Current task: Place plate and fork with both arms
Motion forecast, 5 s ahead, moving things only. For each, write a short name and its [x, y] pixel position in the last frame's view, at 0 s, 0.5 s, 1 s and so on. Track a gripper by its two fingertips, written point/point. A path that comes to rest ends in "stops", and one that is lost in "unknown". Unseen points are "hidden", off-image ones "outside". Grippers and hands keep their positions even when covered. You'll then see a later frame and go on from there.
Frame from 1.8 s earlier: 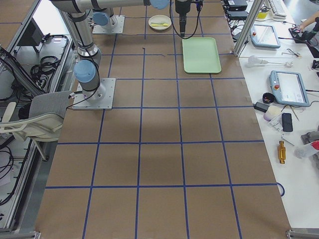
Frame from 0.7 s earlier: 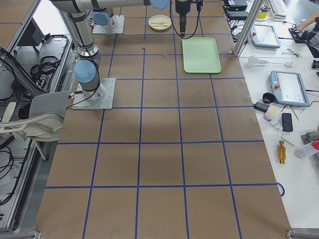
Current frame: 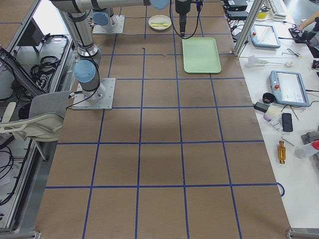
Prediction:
white round plate: [160, 22] [160, 22] [160, 22] [160, 22] [160, 22] [160, 22] [160, 22] [160, 22] [161, 22] [161, 22] [168, 21]
yellow plastic fork: [159, 25] [159, 25] [159, 25] [159, 25] [159, 25] [159, 25] [159, 25] [160, 25] [161, 25] [161, 25] [168, 24]
pale green spoon: [159, 22] [159, 22] [159, 22] [159, 22] [159, 22] [159, 22] [159, 22] [159, 22] [159, 23] [160, 23] [167, 22]
robot's left gripper: outside outside outside outside outside/[166, 3] [163, 5]/[163, 10] [160, 13]/[161, 17] [159, 16]/[160, 19] [159, 18]/[159, 19] [159, 17]/[159, 17] [163, 13]/[163, 13]

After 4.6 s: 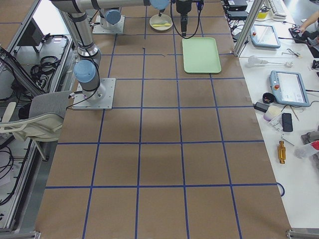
white round plate: [161, 22] [170, 21] [178, 19] [186, 23] [194, 33] [203, 42] [202, 49] [201, 52] stops
yellow plastic fork: [161, 25] [170, 24] [178, 22] [186, 26] [194, 36] [202, 46] [201, 53] [201, 56] stops
pale green spoon: [160, 23] [169, 22] [177, 20] [185, 24] [192, 34] [200, 44] [199, 50] [198, 53] stops
robot's left gripper: [159, 17]/[159, 17] [165, 12]/[165, 12] [173, 10]/[173, 10] [187, 14]/[187, 14] [197, 25]/[197, 25] [200, 37]/[200, 37] [199, 41]/[199, 41] [199, 38]/[200, 40] [198, 21]/[198, 26] [190, 1]/[190, 6] outside
robot's right gripper: [185, 26]/[184, 36] [184, 26]/[184, 36] [184, 26]/[184, 36] [184, 26]/[184, 36] [184, 26]/[184, 36] [184, 26]/[184, 36] [184, 26]/[184, 36] [184, 26]/[184, 36] [186, 27]/[186, 37] [198, 36]/[199, 46] [203, 46]/[206, 54]

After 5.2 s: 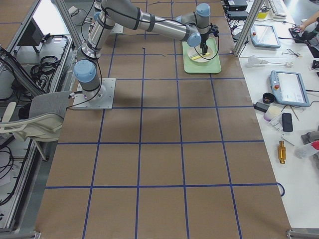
yellow plastic fork: [200, 56] [200, 56] [200, 56] [200, 56] [200, 56] [200, 56] [200, 56] [202, 55] [204, 53] [203, 58] [201, 64]
robot's left gripper: outside outside outside outside outside stops
robot's right gripper: [201, 47]/[204, 55] [200, 51]/[202, 57] [201, 53]/[203, 57] [201, 54]/[202, 58] [200, 55]/[202, 59] [200, 55]/[202, 59] [201, 56]/[202, 59] [201, 56]/[202, 57] [205, 55]/[206, 56] [204, 63]/[205, 64] [200, 65]/[200, 66]

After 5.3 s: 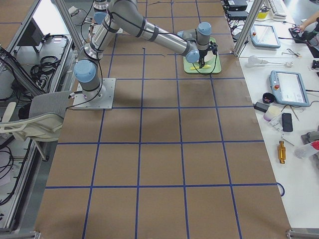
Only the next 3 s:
robot's right gripper: [200, 63]/[201, 68] [201, 56]/[203, 64] [196, 41]/[197, 50] [183, 27]/[185, 36] [179, 28]/[180, 37] stops

